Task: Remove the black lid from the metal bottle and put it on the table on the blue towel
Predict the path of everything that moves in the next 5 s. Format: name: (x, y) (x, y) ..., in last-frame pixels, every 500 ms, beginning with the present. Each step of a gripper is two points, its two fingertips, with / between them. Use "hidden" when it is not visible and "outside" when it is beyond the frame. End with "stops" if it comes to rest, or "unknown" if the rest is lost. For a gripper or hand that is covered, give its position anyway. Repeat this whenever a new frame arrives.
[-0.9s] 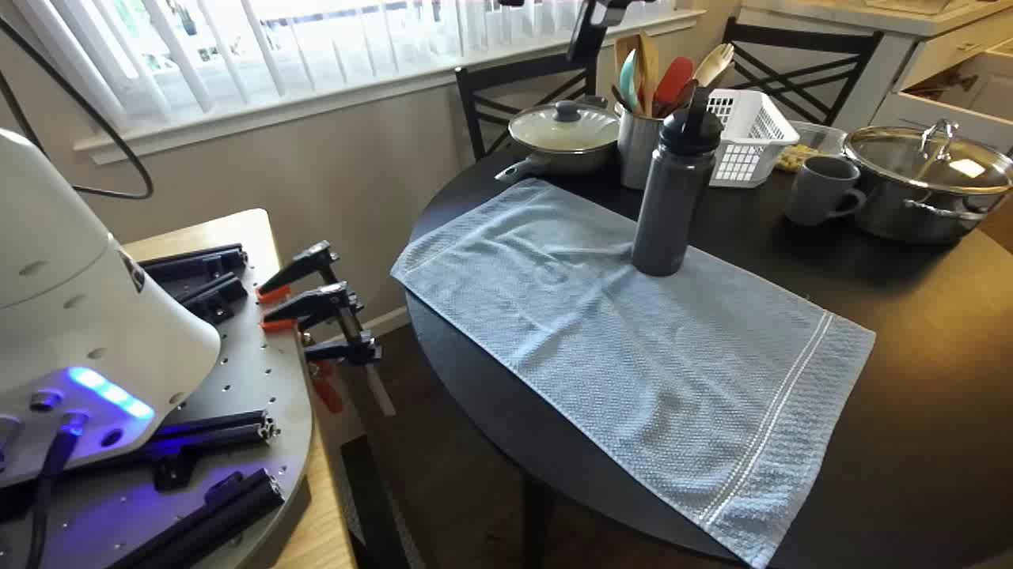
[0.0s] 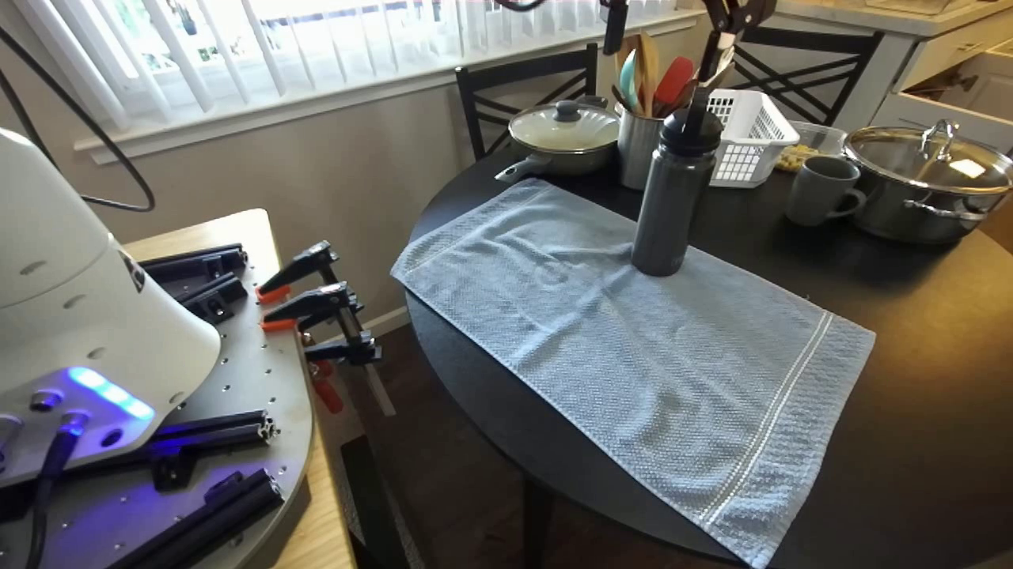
black bottle lid: (692, 125) (692, 125) (692, 125) (692, 125) (692, 125) (692, 125) (692, 125) (699, 115) (715, 95) (730, 74) (719, 73)
gripper: (701, 79)/(616, 55) (733, 51)/(649, 48) (723, 75)/(650, 74) (752, 65)/(675, 68) (743, 79)/(667, 76) (735, 98)/(663, 88) (731, 109)/(664, 97) (715, 115)/(679, 109) (707, 113)/(690, 110) (737, 74)/(719, 73) (768, 29)/(747, 27)

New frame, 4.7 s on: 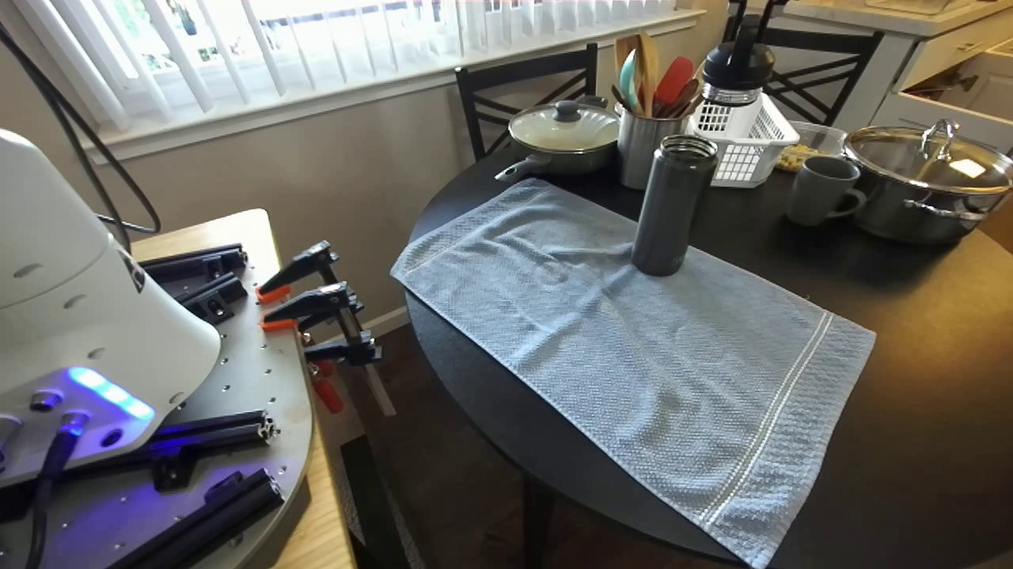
black bottle lid: (738, 65) (703, 79) (667, 94) (625, 125) (591, 173) (566, 229) (565, 291) (581, 301) (576, 309) (576, 315) (576, 319)
gripper: (756, 43)/(737, 42) (782, 9)/(760, 8) outside (639, 105)/(620, 101) (603, 156)/(586, 152) (564, 215)/(548, 210) (574, 277)/(559, 271) (589, 282)/(575, 276) (584, 294)/(570, 287) (592, 294)/(567, 281) (614, 290)/(563, 265)

